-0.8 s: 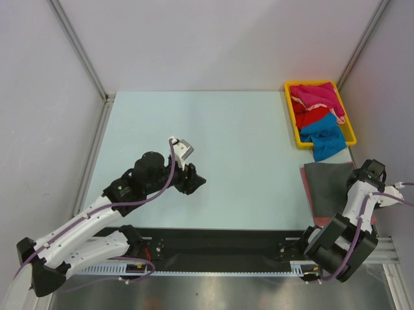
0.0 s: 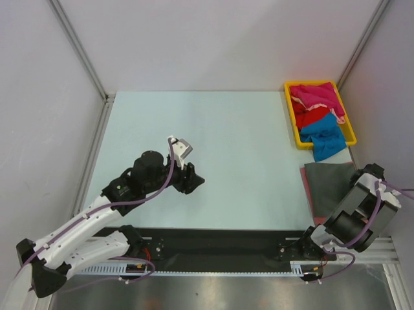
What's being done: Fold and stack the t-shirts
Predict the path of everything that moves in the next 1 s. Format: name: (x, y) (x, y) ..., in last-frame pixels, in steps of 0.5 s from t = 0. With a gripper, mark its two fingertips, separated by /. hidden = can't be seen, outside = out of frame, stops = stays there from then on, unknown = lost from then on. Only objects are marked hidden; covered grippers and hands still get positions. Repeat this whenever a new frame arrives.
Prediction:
robot's left gripper: (195, 171)/(204, 179) (191, 171)/(201, 178) (174, 178)/(188, 182)
robot's right gripper: (354, 222)/(354, 222) (368, 189)/(368, 189) (254, 163)/(258, 165)

